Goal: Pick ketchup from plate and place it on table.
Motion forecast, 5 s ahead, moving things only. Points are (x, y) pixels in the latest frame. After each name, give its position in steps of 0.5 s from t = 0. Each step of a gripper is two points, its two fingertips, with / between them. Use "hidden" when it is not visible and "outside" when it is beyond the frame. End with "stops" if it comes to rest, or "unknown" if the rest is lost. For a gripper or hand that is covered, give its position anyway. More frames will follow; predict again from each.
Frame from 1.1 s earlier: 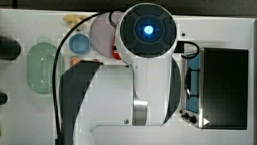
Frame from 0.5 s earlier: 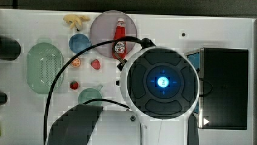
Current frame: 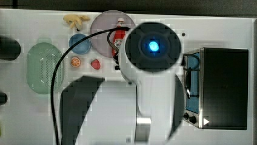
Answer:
red ketchup bottle: (120, 39) (120, 39) hidden hidden hidden (118, 38) (118, 37) (121, 34) (123, 30) (132, 41) (140, 67)
gripper: (146, 80)/(124, 64) (138, 71)/(118, 61) (134, 59)/(115, 52) (133, 52)/(115, 48) (131, 48)/(114, 46) (128, 49)/(112, 48) (126, 49)/(114, 48) (126, 48)/(114, 47) (130, 46)/(116, 45) (143, 49)/(124, 45) (147, 84)/(133, 79)

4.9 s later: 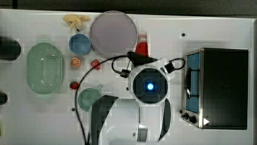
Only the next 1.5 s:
red ketchup bottle: (141, 64) (137, 77) (135, 81) (134, 79)
gripper: (148, 80)/(132, 75) (142, 94)/(130, 90) (144, 90)/(129, 85) (142, 89)/(125, 80)

